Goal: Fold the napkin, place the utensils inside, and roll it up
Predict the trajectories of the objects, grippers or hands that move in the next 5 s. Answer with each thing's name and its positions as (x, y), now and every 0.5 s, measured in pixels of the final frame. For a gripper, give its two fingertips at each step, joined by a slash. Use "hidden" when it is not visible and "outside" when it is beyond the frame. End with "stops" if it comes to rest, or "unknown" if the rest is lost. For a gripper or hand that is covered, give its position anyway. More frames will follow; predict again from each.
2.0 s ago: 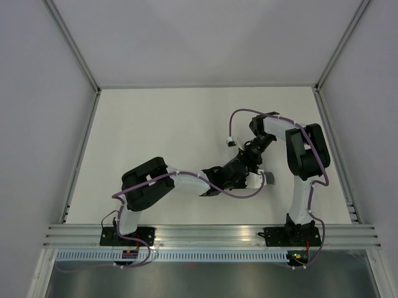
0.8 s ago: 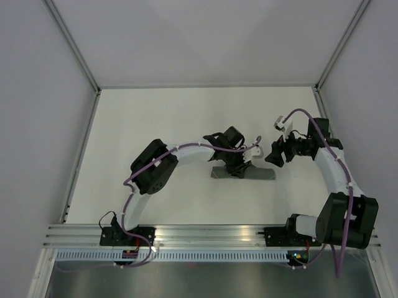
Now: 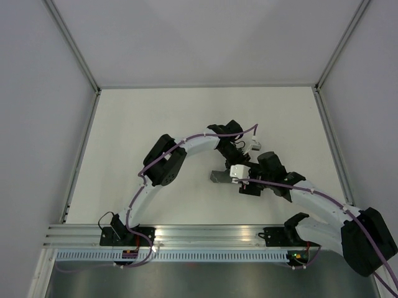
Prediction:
robot's left gripper: (242, 180)/(243, 182) (241, 180)/(243, 184) (232, 157)/(237, 163) (215, 146)/(223, 153) (226, 160)/(233, 171) (239, 169)/(241, 182) (241, 174)/(242, 177) (241, 174)/(242, 177) (240, 172)/(241, 175) (241, 173)/(241, 175) (240, 177)/(241, 179)
robot's right gripper: (245, 188)/(247, 171) (245, 184)/(245, 176) (243, 183)/(243, 176) (244, 182)/(244, 176) (245, 180)/(244, 175) (245, 179)/(244, 175) (245, 179)/(245, 173) (250, 163)/(252, 154) (270, 155)/(276, 144) (254, 184)/(258, 166) (244, 183)/(246, 166)

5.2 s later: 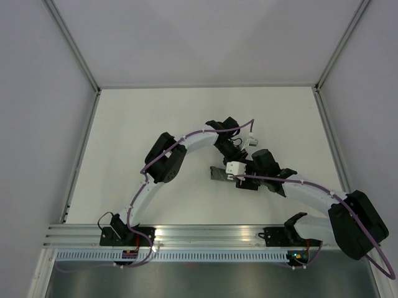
rolled grey napkin: (241, 176) (240, 173) (237, 170) (233, 165) (229, 163) (227, 163) (227, 162) (227, 162) (227, 160) (226, 155) (226, 150)
robot's left gripper: (240, 177)/(241, 180) (239, 165)/(242, 169) (213, 131)/(221, 134) (195, 155)/(205, 157) (206, 160)/(217, 160) (209, 163)/(220, 159) (209, 164)/(219, 157) (212, 161)/(221, 154) (215, 154)/(220, 151) (216, 147)/(222, 145) (218, 141)/(225, 141)
robot's right gripper: (244, 182)/(246, 168) (243, 179)/(244, 172) (239, 176)/(241, 170) (232, 170)/(234, 165) (229, 169)/(231, 166) (225, 168)/(228, 166) (225, 168)/(228, 166) (225, 168)/(227, 166) (223, 167)/(228, 164) (226, 164)/(231, 161) (230, 159)/(236, 156)

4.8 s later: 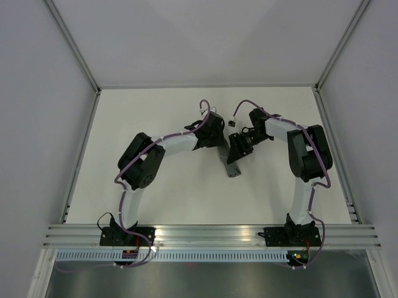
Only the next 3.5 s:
robot's left gripper: (218, 143)/(224, 142) (219, 139)/(227, 139) (219, 138)/(228, 138) (218, 138)/(229, 138) (217, 136)/(228, 137) (207, 117)/(219, 117) (173, 136)/(186, 136) (167, 139)/(180, 140)
robot's right gripper: (228, 162)/(234, 159) (232, 154)/(238, 152) (233, 150)/(240, 148) (234, 150)/(241, 148) (234, 150)/(241, 148) (239, 146)/(246, 144) (274, 125)/(283, 122) (278, 129)/(289, 126)

